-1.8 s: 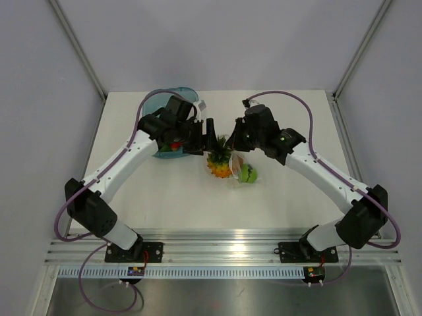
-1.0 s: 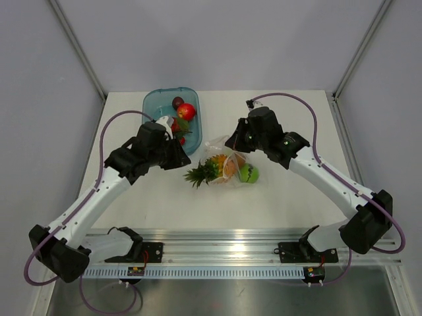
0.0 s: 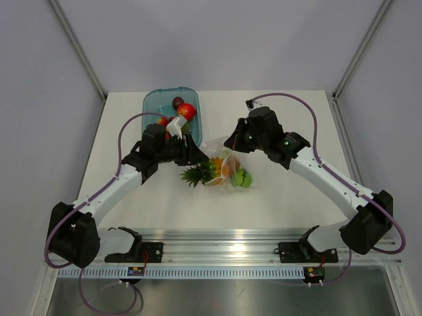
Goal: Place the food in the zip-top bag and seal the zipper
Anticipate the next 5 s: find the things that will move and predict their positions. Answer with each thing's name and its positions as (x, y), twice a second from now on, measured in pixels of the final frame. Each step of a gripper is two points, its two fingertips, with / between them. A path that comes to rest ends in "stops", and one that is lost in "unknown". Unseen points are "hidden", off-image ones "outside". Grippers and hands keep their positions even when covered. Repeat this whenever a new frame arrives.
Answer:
clear zip-top bag with white dots: (228, 165) (227, 165) (219, 160) (220, 158) (225, 169) (224, 169) (227, 167) (226, 161) (230, 167) (227, 168) (226, 167)
toy pineapple: (208, 172) (209, 172) (211, 166) (217, 164) (217, 173) (215, 173) (215, 170) (219, 166) (217, 173) (218, 172) (221, 171)
bright green round fruit: (242, 178) (241, 177) (229, 175) (236, 170) (240, 186) (238, 185) (241, 178) (242, 179) (245, 180) (238, 185) (235, 187)
brown round fruit: (233, 164) (232, 164) (231, 163) (226, 155) (233, 164) (230, 165) (232, 161) (236, 159) (235, 162) (232, 164) (233, 166)
pale green cabbage: (222, 159) (221, 159) (209, 157) (213, 156) (223, 164) (221, 166) (221, 161) (225, 156) (222, 159) hidden hidden
robot's left gripper: (202, 158)/(209, 158) (202, 163)/(202, 163) (200, 145)/(200, 145) (201, 147)/(201, 147) (200, 156)/(200, 156) (205, 155)/(205, 155) (205, 152)/(205, 152) (206, 148)/(206, 148) (209, 157)/(209, 157) (210, 144)/(210, 144) (211, 152)/(211, 152)
robot's right gripper: (226, 144)/(226, 144) (226, 144)/(226, 144) (220, 141)/(220, 141) (227, 142)/(227, 142) (236, 150)/(236, 150) (233, 151)/(233, 151) (234, 150)/(234, 150) (238, 143)/(238, 143) (235, 154)/(235, 154) (238, 142)/(238, 142) (235, 139)/(247, 140)

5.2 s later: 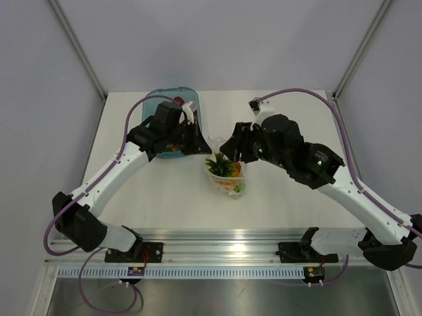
clear zip-top bag with white dots: (226, 167) (226, 169) (226, 168) (226, 168) (229, 169) (233, 166) (234, 164) (233, 163) (233, 162) (234, 164) (235, 166)
toy pineapple: (223, 171) (222, 172) (224, 166) (226, 164) (225, 169) (230, 167) (233, 165) (235, 163) (234, 163) (234, 164) (233, 167)
bright green round fruit: (236, 188) (236, 188) (238, 185) (237, 186) (242, 185) (248, 179) stops
brown round fruit: (235, 168) (235, 170) hidden hidden (237, 163) (241, 158) (243, 157) hidden (241, 157) (241, 157) hidden
robot's right gripper: (222, 147)/(234, 145) (217, 169)/(232, 165) (222, 161)/(222, 161) (230, 158)/(230, 158) (221, 160)/(221, 160) (217, 158)/(217, 158) (221, 157)/(227, 156) (235, 157)/(248, 155) (247, 153)/(262, 149) (226, 159)/(240, 152) (222, 167)/(239, 157)

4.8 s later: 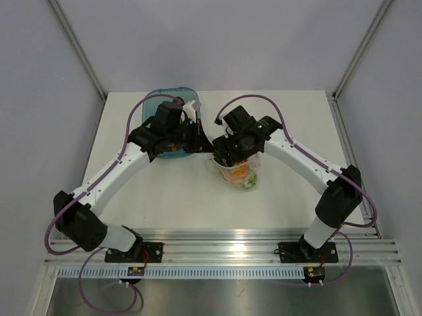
toy pineapple: (233, 166) (233, 168) (234, 169) (238, 170) (237, 174) (236, 174) (235, 173) (237, 170) (239, 169) stops
bright green round fruit: (248, 180) (247, 182) (248, 184) (247, 193) (248, 195) stops
pale green cabbage: (222, 168) (220, 169) (220, 169) (224, 173) hidden hidden hidden (228, 171) stops
robot's left gripper: (215, 150)/(215, 150) (214, 150)/(214, 150) (215, 150)/(215, 150) (216, 148)/(216, 148) (216, 149)/(216, 149) (216, 149)/(216, 149) (216, 149)/(216, 149) (208, 149)/(220, 149) (189, 150)/(203, 162) (215, 139)/(220, 151) (223, 141)/(223, 141)
robot's right gripper: (224, 167)/(240, 158) (223, 164)/(235, 158) (225, 167)/(238, 159) (229, 165)/(241, 157) (232, 166)/(232, 166) (245, 160)/(265, 154) (245, 183)/(257, 179) (255, 171)/(255, 171) (251, 170)/(251, 170) (253, 172)/(253, 172) (254, 174)/(254, 174)

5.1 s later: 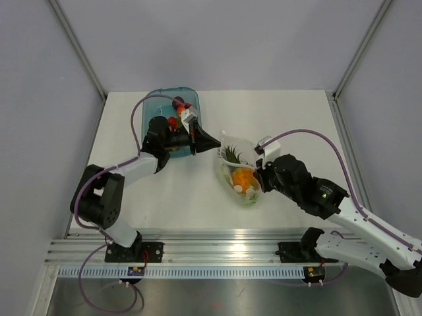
bright green round fruit: (249, 196) (252, 182) (252, 183) (251, 183) (250, 183) (249, 184) (246, 186) stops
pale green cabbage: (228, 174) (222, 176) (221, 175) (220, 174) (219, 175) (219, 176) (218, 178) (215, 179) stops
robot's left gripper: (221, 143)/(221, 143) (211, 157)/(211, 157) (208, 153)/(208, 153) (208, 152)/(208, 152) (208, 154)/(208, 154) (208, 155)/(208, 155) (193, 140)/(204, 156) (209, 143)/(213, 154) (214, 147)/(215, 155) (214, 149)/(215, 154) (215, 151)/(215, 151)
robot's right gripper: (255, 173)/(255, 173) (250, 162)/(267, 154) (243, 159)/(262, 143) (213, 152)/(227, 134) (208, 154)/(217, 137) (210, 148)/(211, 147) (217, 149)/(217, 149) stops

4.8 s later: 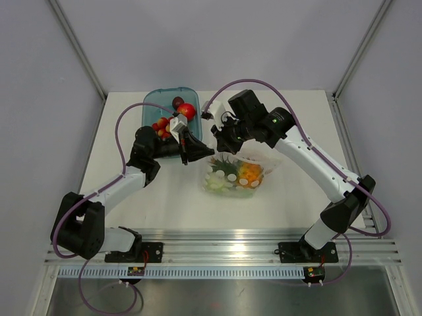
clear zip-top bag with white dots: (238, 171) (238, 171) (237, 171) (236, 171) (236, 171) (236, 173) (235, 173) (228, 173) (223, 169) (224, 165) (233, 153)
toy pineapple: (241, 172) (240, 172) (239, 171) (239, 171) (239, 172) (239, 174) (236, 175) (230, 174) (225, 170) (226, 166) (235, 153)
bright green round fruit: (244, 188) (244, 188) (244, 188) (244, 188) (244, 188) (243, 188) (240, 188) (237, 193) (234, 192) (235, 188) (245, 173)
pale green cabbage: (215, 182) (215, 182) (215, 184) (215, 184) (215, 184) (215, 183) (213, 178) (211, 174) (210, 170) (210, 168) (218, 159)
robot's left gripper: (215, 151)/(215, 151) (214, 152)/(214, 152) (213, 153)/(213, 153) (213, 153)/(213, 153) (213, 153)/(213, 153) (213, 155)/(213, 155) (210, 151)/(210, 151) (207, 140)/(207, 140) (202, 134)/(202, 134) (203, 133)/(203, 133) (208, 120)/(208, 120)
robot's right gripper: (218, 149)/(218, 149) (214, 152)/(219, 143) (208, 152)/(213, 140) (209, 153)/(213, 143) (209, 150)/(210, 148) (211, 152)/(211, 150) (218, 152)/(219, 151) (234, 162)/(235, 161) (250, 178)/(251, 177) (257, 178)/(258, 177) (268, 158)/(269, 157)

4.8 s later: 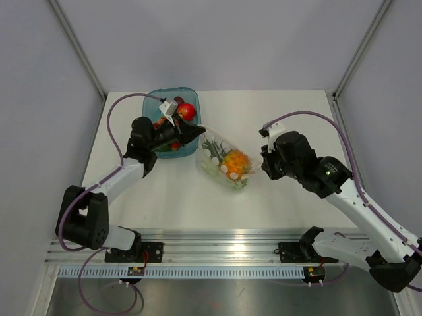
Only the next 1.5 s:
clear zip-top bag with white dots: (227, 159) (245, 141) (254, 151) (256, 170)
toy pineapple: (229, 159) (246, 140) (255, 151) (258, 171)
bright green round fruit: (238, 181) (260, 157) (276, 155) (284, 163)
pale green cabbage: (211, 165) (234, 146) (251, 142) (258, 147)
robot's left gripper: (204, 128)/(204, 128) (219, 98)/(219, 98) (210, 117)/(217, 128) (181, 130)/(200, 139)
robot's right gripper: (264, 166)/(265, 165) (278, 129)/(280, 128) (274, 151)/(298, 145) (278, 149)/(304, 153)

